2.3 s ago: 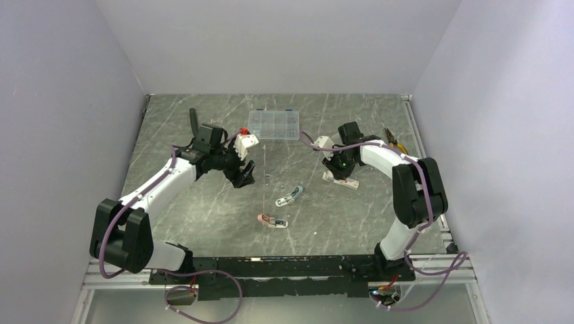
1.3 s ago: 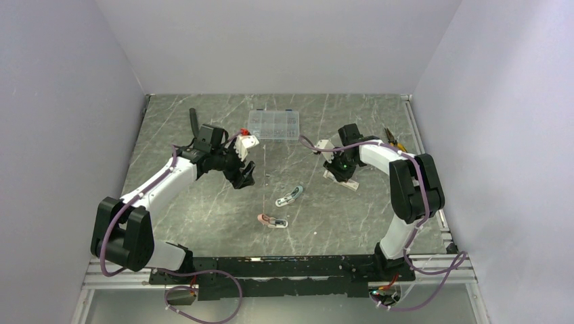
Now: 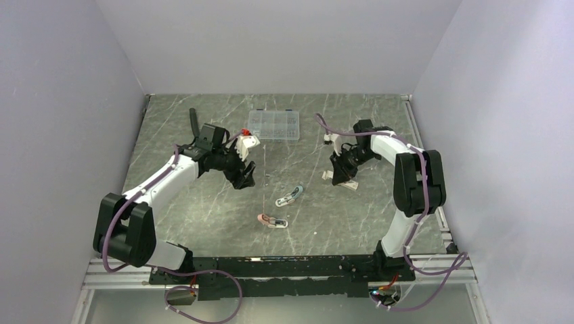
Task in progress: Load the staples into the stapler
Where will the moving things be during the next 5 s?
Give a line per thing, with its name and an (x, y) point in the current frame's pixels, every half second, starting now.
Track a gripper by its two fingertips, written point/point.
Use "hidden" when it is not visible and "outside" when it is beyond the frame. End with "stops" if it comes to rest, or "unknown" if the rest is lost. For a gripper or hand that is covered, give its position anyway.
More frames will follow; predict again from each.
robot's left gripper: (246, 168)/(255, 184) (246, 168)/(255, 184) (247, 167)/(255, 183) (247, 167)/(255, 183) (246, 168)/(255, 183) (247, 161)/(257, 179) (294, 140)/(294, 157) (303, 145)/(301, 162) (304, 149)/(303, 159) (303, 155)/(303, 157) (304, 155)/(304, 156)
robot's right gripper: (333, 184)/(334, 182) (333, 184)/(337, 176) (326, 192)/(331, 184) (320, 195)/(325, 188) (323, 191)/(326, 187) (323, 184)/(324, 182) (309, 149)/(310, 146) (304, 154)/(304, 152) (303, 156)/(304, 154) (303, 157)/(304, 155) (305, 160)/(311, 147)

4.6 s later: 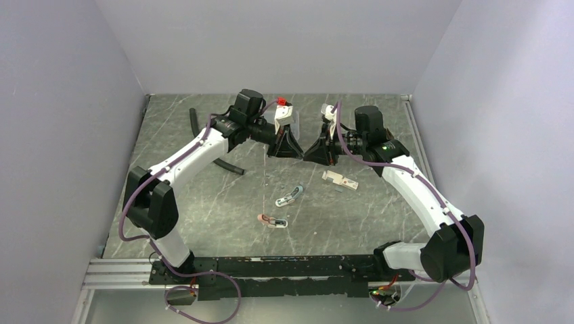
silver staple strip: (302, 158) (306, 158) (311, 152) (313, 151) (313, 150) (313, 150) (312, 150) (311, 151) (302, 179) hidden hidden
robot's left gripper: (303, 155)/(303, 157) (303, 154)/(303, 156) (307, 151)/(308, 150) (310, 150)/(310, 149) (310, 148)/(311, 147) (310, 149)/(311, 148) (310, 149)/(311, 147) (301, 148)/(307, 142) (288, 139)/(289, 160) (296, 167)/(292, 185) (299, 164)/(296, 178)
robot's right gripper: (303, 157)/(304, 155) (308, 159)/(315, 145) (314, 157)/(320, 142) (313, 158)/(318, 147) (312, 154)/(316, 148) (313, 152)/(315, 149) (314, 150)/(314, 149) (313, 152)/(314, 151) (303, 179)/(303, 178) stops

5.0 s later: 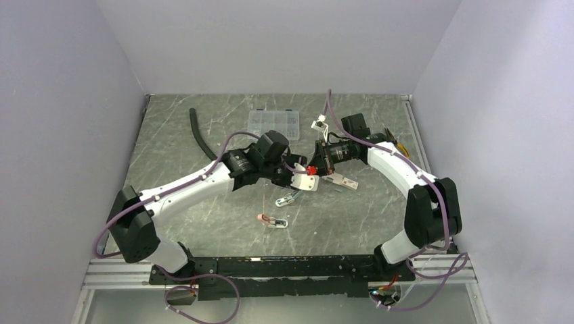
robot's left gripper: (299, 164)/(296, 178) (299, 168)/(298, 176) (300, 168)/(299, 174) (300, 170)/(299, 173) (280, 197)/(279, 200) (280, 221)/(280, 224) stops
robot's right gripper: (301, 177)/(301, 176) (303, 173)/(303, 173) (303, 173)/(303, 173) (305, 175)/(306, 173) (331, 169)/(333, 166) (336, 173)/(339, 169) (339, 173)/(341, 170) (339, 175)/(341, 172) stops

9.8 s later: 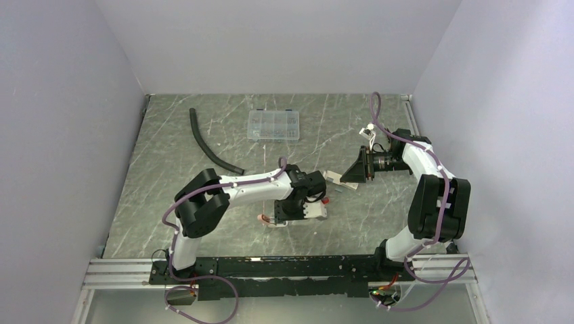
robot's left gripper: (277, 219)/(277, 222) (283, 211)/(283, 214) (301, 170)/(302, 173) (305, 161)/(306, 164) (305, 160)/(306, 163) (304, 157)/(305, 160) (304, 157)/(305, 160) (304, 157)/(305, 160) (305, 158)/(306, 161) (301, 149)/(309, 172) (265, 183)/(267, 209)
robot's right gripper: (340, 179)/(342, 176) (346, 170)/(348, 167) (327, 155)/(329, 153) (311, 152)/(312, 151) (309, 153)/(309, 152) (308, 156)/(308, 155) (307, 155)/(308, 155) (307, 155)/(307, 154) (307, 155)/(307, 155) (309, 154)/(309, 154) (323, 156)/(324, 156)

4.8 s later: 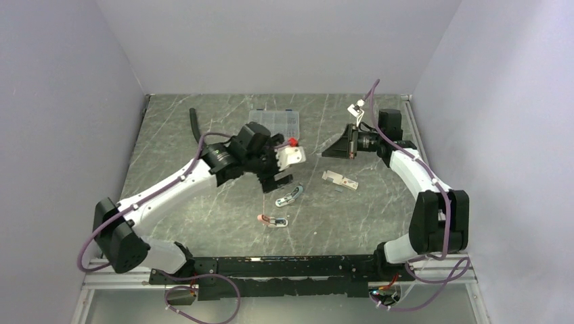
silver staple strip: (319, 155) (322, 158) (324, 161) (325, 162) (308, 171) (280, 194) (278, 206) (275, 210) stops
robot's left gripper: (279, 158)/(285, 185) (258, 200)/(257, 224) (265, 213)/(263, 231) (264, 223)/(261, 240) (256, 193)/(258, 215) (225, 164)/(239, 181) (208, 151)/(226, 161) (203, 148)/(223, 157) stops
robot's right gripper: (321, 154)/(322, 154) (325, 159)/(325, 158) (327, 159)/(328, 159) (328, 160)/(328, 160) (309, 169)/(309, 168) (279, 193)/(280, 192) (278, 205)/(278, 204) (275, 207)/(275, 207) (273, 209)/(273, 209) stops

